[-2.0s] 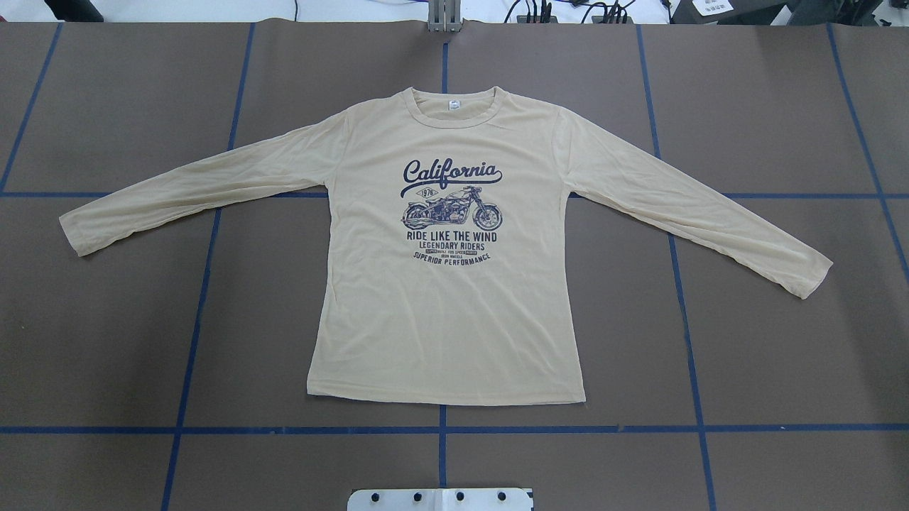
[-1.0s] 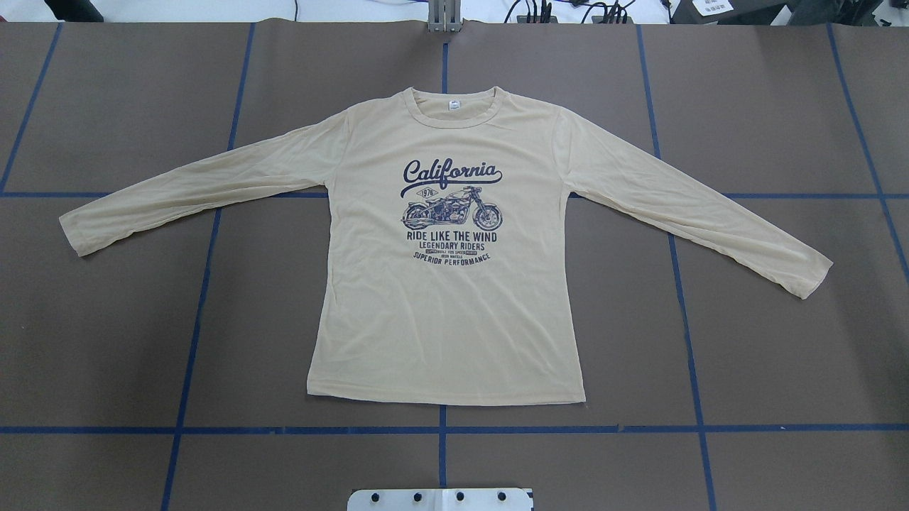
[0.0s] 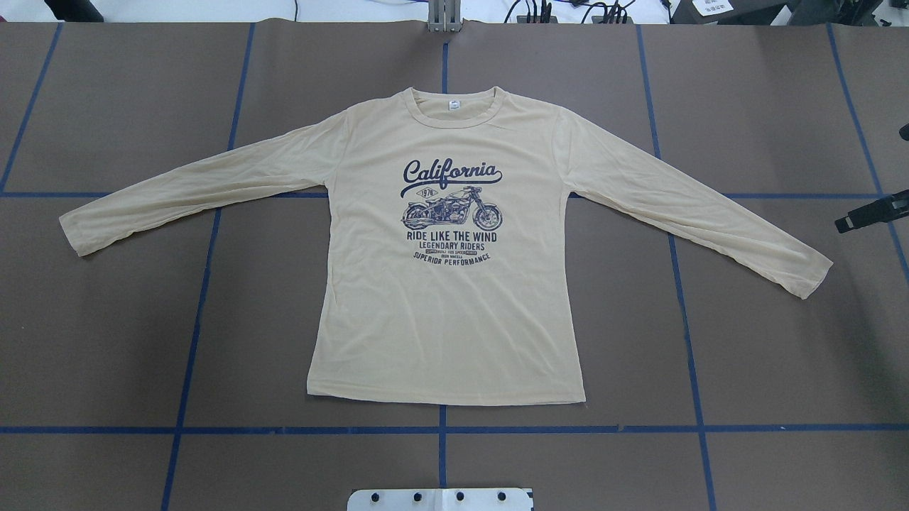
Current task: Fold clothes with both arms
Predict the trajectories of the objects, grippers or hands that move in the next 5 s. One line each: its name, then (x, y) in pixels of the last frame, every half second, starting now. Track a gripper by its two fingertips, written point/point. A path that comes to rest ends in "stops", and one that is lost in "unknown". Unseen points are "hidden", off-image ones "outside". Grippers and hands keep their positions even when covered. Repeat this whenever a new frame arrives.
cream long-sleeve shirt: (447, 238) (447, 238) (447, 238) (447, 238) (447, 238) (446, 238) (444, 238) (442, 237) (438, 237) (432, 238) (426, 238)
robot's right gripper: (840, 227)/(881, 215) (804, 248)/(845, 236) (806, 266)/(848, 254) (805, 275)/(843, 265) (805, 274)/(831, 267) (805, 270)/(814, 268) (808, 258)/(809, 257) (767, 233)/(769, 233) (683, 174)/(684, 174) (557, 91)/(558, 91) (431, 82)/(433, 83)

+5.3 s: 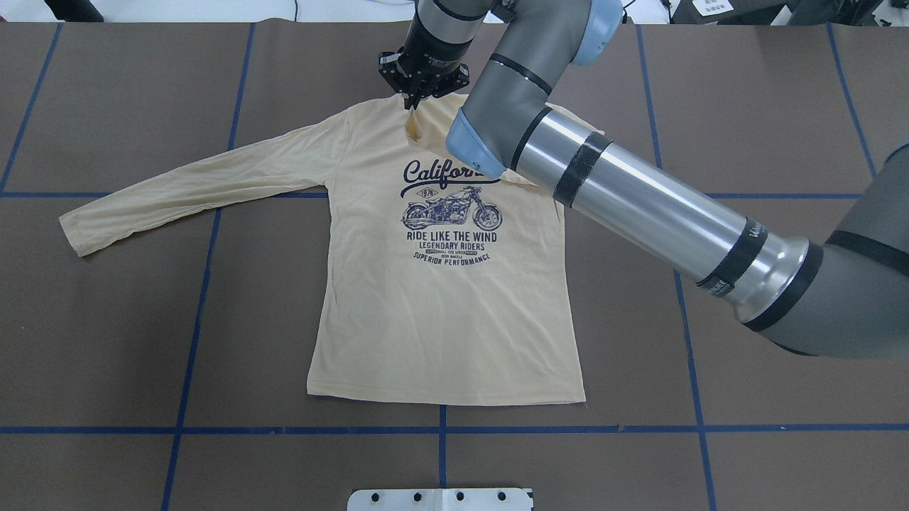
robot's left gripper: outside outside outside outside outside outside outside/(40, 161) (14, 191)/(69, 189) (35, 209)/(87, 208) (45, 215)/(93, 214) (54, 219)/(96, 219)
robot's right gripper: (409, 106)/(410, 106) (399, 132)/(400, 132) (387, 136)/(390, 136) (355, 116)/(392, 118) (356, 110)/(410, 118) (435, 134)/(490, 136) (585, 141)/(641, 135) (647, 145)/(705, 134) stops

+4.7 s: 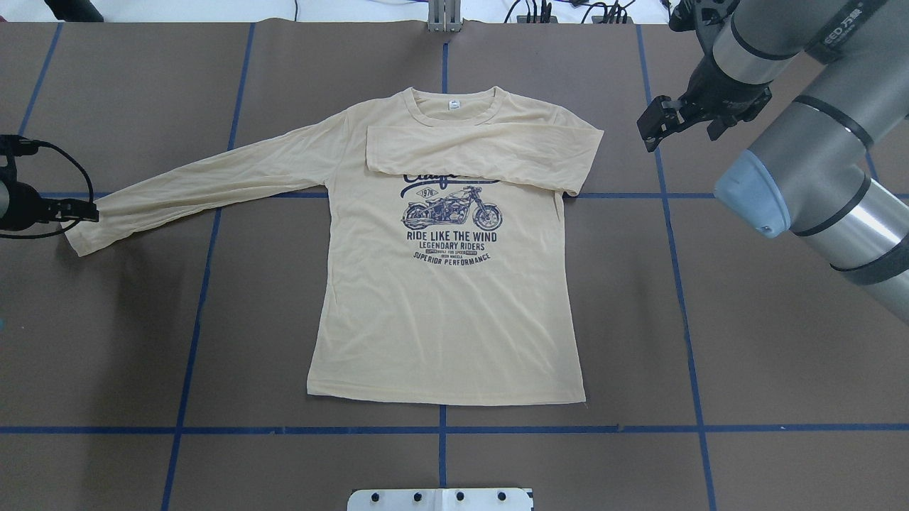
cream long-sleeve shirt: (419, 238) (419, 238) (419, 238) (419, 238) (419, 238) (419, 238) (419, 238) (421, 238) (431, 240) (443, 243) (448, 245)
robot's left gripper: (48, 217)/(95, 217) (58, 220)/(94, 220) (54, 225)/(87, 225) (50, 230)/(83, 230) (56, 230)/(85, 230) (72, 228)/(79, 228) (84, 228)/(85, 228) (118, 217)/(119, 217) (197, 168)/(198, 167) (322, 87)/(323, 86) (492, 90)/(493, 89)
robot's right gripper: (649, 147)/(707, 136) (649, 147)/(707, 136) (648, 146)/(706, 136) (648, 146)/(706, 136) (649, 147)/(707, 137) (651, 147)/(709, 137) (653, 147)/(711, 137) (674, 151)/(732, 143) (723, 175)/(782, 169) (775, 198)/(837, 192) (796, 200)/(858, 195)

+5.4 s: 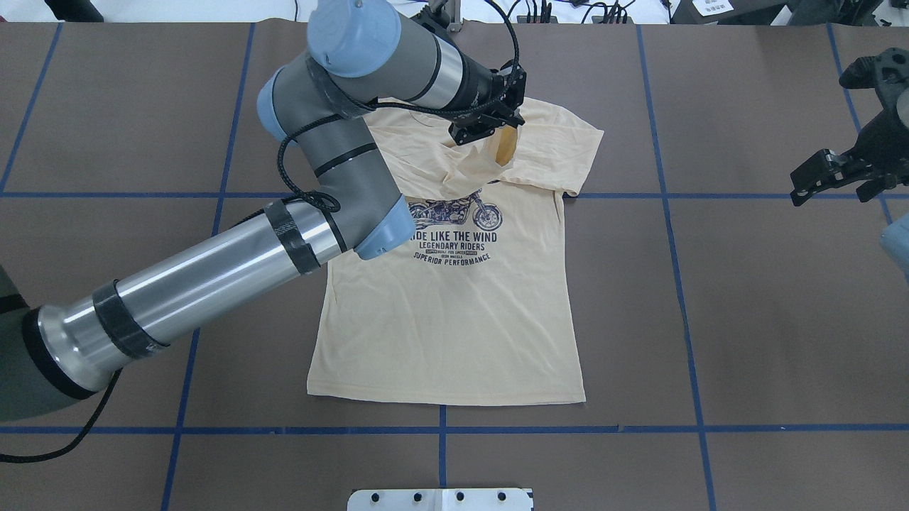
robot's left gripper: (519, 122)/(519, 122) (543, 171)/(545, 169) (528, 199)/(569, 170) (462, 189)/(506, 158) (389, 194)/(437, 169) (314, 202)/(363, 183) (302, 205)/(350, 186) stops
robot's right gripper: (796, 200)/(858, 196) (795, 200)/(856, 196) (785, 201)/(845, 199) (765, 204)/(823, 206) (695, 227)/(751, 234) (617, 300)/(673, 307) (555, 368)/(612, 370) (547, 386)/(603, 386) (551, 389)/(600, 389) stops

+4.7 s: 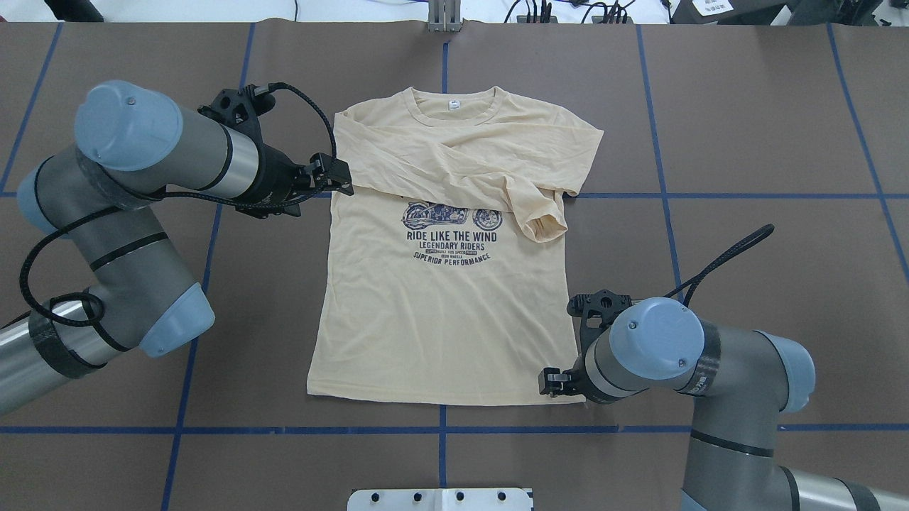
robot's left gripper: (301, 209)/(350, 190) (299, 210)/(348, 191) (299, 211)/(348, 192) (302, 221)/(350, 202) (315, 292)/(367, 275) (309, 343)/(360, 329) (302, 360)/(348, 348) (310, 380)/(351, 371) (310, 386)/(350, 377) (311, 389)/(331, 385) (315, 396)/(328, 393)
robot's right gripper: (554, 391)/(600, 391) (557, 391)/(596, 391) (569, 394)/(575, 394) (570, 389)/(571, 389) (568, 382)/(570, 382) (566, 379)/(568, 380) (564, 378)/(566, 378) stops

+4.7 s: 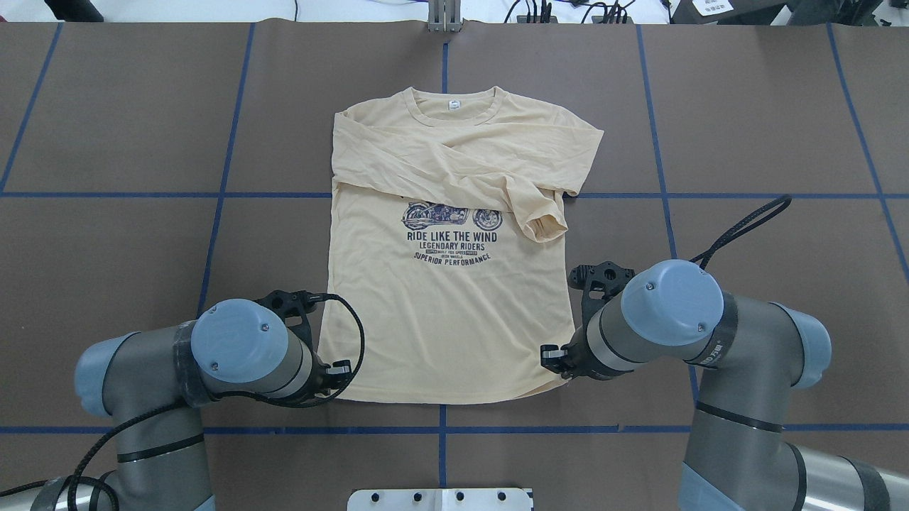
cream long-sleeve shirt: (450, 247) (451, 247) (452, 247) (454, 257) (459, 284) (460, 270) (457, 229) (457, 207) stops
robot's left gripper: (312, 391)/(329, 388) (319, 396)/(326, 394) (322, 395)/(323, 395) (309, 408)/(310, 408) (321, 458)/(323, 458) (321, 393)/(323, 393) (310, 238)/(311, 238) (307, 151)/(308, 151) (311, 144)/(313, 143) (332, 141)/(333, 141) (344, 159)/(345, 159)
robot's right gripper: (565, 372)/(567, 372) (567, 372)/(569, 372) (569, 370)/(571, 370) (589, 381)/(591, 381) (614, 431)/(616, 432) (599, 327)/(601, 327) (595, 215)/(596, 216) (589, 149)/(591, 149) (566, 123)/(568, 124) (562, 137)/(563, 138) (558, 145)/(560, 146)

